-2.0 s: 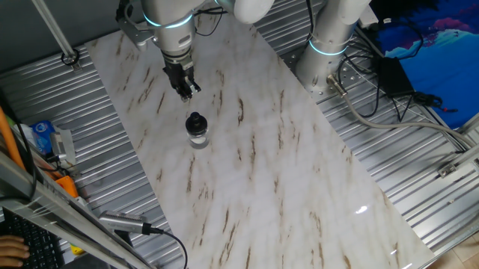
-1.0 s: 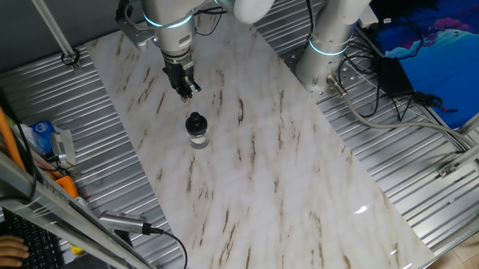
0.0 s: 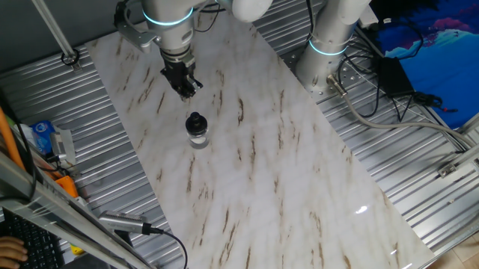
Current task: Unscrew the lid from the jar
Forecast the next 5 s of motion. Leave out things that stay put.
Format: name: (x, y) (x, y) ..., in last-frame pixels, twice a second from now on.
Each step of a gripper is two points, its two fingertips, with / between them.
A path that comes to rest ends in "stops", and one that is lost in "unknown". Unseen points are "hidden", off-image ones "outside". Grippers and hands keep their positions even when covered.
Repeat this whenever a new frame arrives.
gripper: (185, 99)/(185, 99) (186, 99)/(186, 99) (185, 100)/(185, 100) (186, 99)/(186, 99) (186, 99)/(186, 99) (185, 100)/(185, 100) (186, 100)/(186, 100) (189, 101)/(189, 101) (189, 112)/(187, 111) (201, 117)/(190, 113) (209, 124)/(183, 116)

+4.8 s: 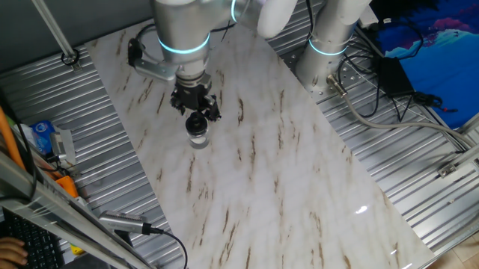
gripper: (207, 123)/(188, 116) (211, 123)/(179, 114) (209, 123)/(178, 115) (211, 125)/(182, 116) (210, 126)/(183, 117) (209, 127)/(186, 119) (209, 127)/(187, 119) (208, 127)/(188, 119) stops

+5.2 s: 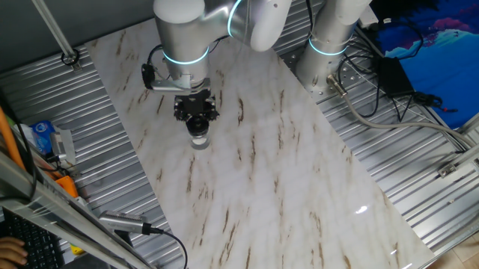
gripper: (208, 123)/(188, 124) (208, 120)/(189, 127) (205, 117)/(191, 130) (201, 116)/(192, 131) (195, 115)/(191, 132) (194, 115)/(191, 131) (196, 113)/(191, 130) (198, 114)/(189, 129) (203, 115)/(187, 125) (203, 120)/(183, 123) (202, 127)/(181, 124)

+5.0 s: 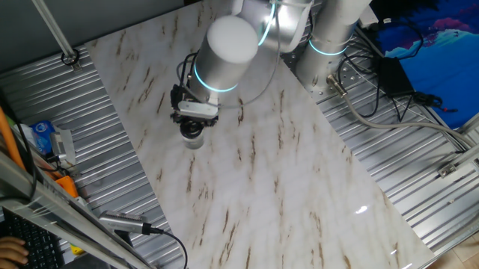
small black lid: (191, 125) (192, 126) (192, 126) (192, 127) (192, 127) (192, 128) (192, 129) (191, 129) (189, 122) (186, 111) (181, 99)
gripper: (202, 127)/(181, 124) (202, 127)/(182, 124) (203, 127)/(182, 123) (202, 128)/(182, 123) (203, 128)/(183, 123) (203, 129)/(183, 124) (203, 131)/(183, 126) (206, 132)/(180, 126) (207, 129)/(181, 124) (204, 115)/(177, 111) (192, 101)/(169, 100)

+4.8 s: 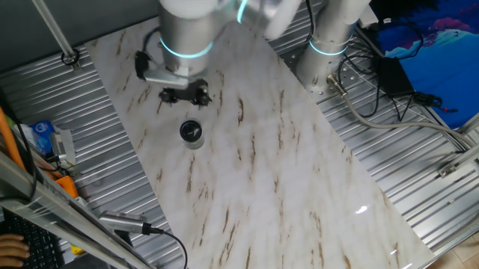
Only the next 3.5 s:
small black lid: (183, 102) (177, 94) (178, 93) (175, 93) (146, 92) (139, 91) (141, 93) (136, 90)
gripper: (198, 106)/(171, 104) (185, 100)/(173, 100) (179, 100)/(179, 100) (172, 98)/(172, 98) (146, 99)/(146, 99) (145, 100)/(145, 100) (144, 100)/(144, 100) (136, 96)/(136, 96)

